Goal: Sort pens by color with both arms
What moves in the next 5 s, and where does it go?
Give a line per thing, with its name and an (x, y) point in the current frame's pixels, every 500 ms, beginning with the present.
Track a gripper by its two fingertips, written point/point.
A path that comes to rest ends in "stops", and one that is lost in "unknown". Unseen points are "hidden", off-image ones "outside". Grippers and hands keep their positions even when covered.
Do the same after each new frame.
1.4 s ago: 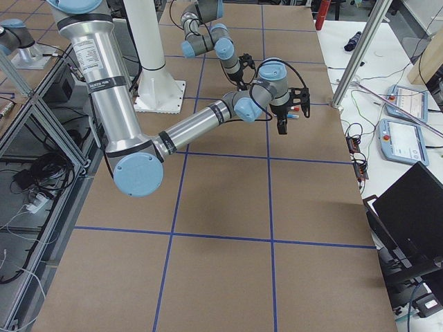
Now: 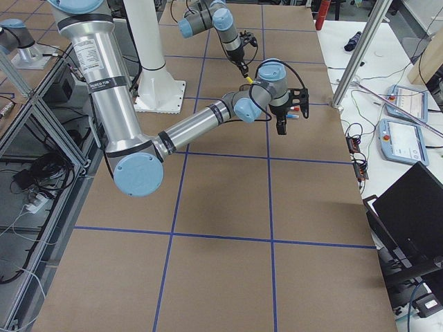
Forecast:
yellow marker pen: (250, 81) (268, 78) (287, 76) (303, 75) (306, 87) (302, 92) (299, 96) stops
robot's left gripper: (245, 76)/(246, 78) (259, 58)/(260, 60) (279, 56)/(280, 57) (296, 71)/(297, 72) (299, 83)/(300, 84) (297, 85)/(298, 87) (295, 82)/(299, 86) (293, 68)/(297, 73) (284, 41)/(285, 47) (276, 16)/(274, 23) (270, 4)/(267, 11)
robot's right gripper: (285, 116)/(284, 134) (285, 117)/(284, 135) (284, 117)/(283, 135) (285, 117)/(284, 135) (286, 117)/(285, 135) (286, 117)/(285, 135) (286, 117)/(285, 135) (288, 120)/(287, 138) (292, 135)/(294, 153) (290, 166)/(293, 186) (284, 189)/(288, 212)

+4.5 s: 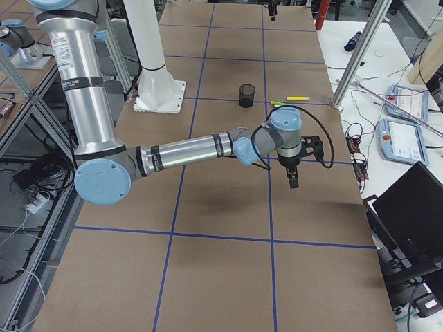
robot's left gripper: (276, 16)/(274, 22) (269, 4)/(266, 11) (264, 5)/(262, 11) (262, 1)/(261, 5) outside/(262, 2) outside/(261, 3) outside/(257, 3) outside/(252, 4) outside/(253, 1) stops
robot's right gripper: (290, 167)/(293, 187) (284, 189)/(288, 212) (279, 189)/(283, 212) (276, 185)/(281, 207) (277, 183)/(282, 205) (280, 181)/(285, 202) (282, 178)/(286, 199) (280, 179)/(284, 200) (277, 178)/(282, 200) (275, 176)/(279, 198) (268, 176)/(272, 197)

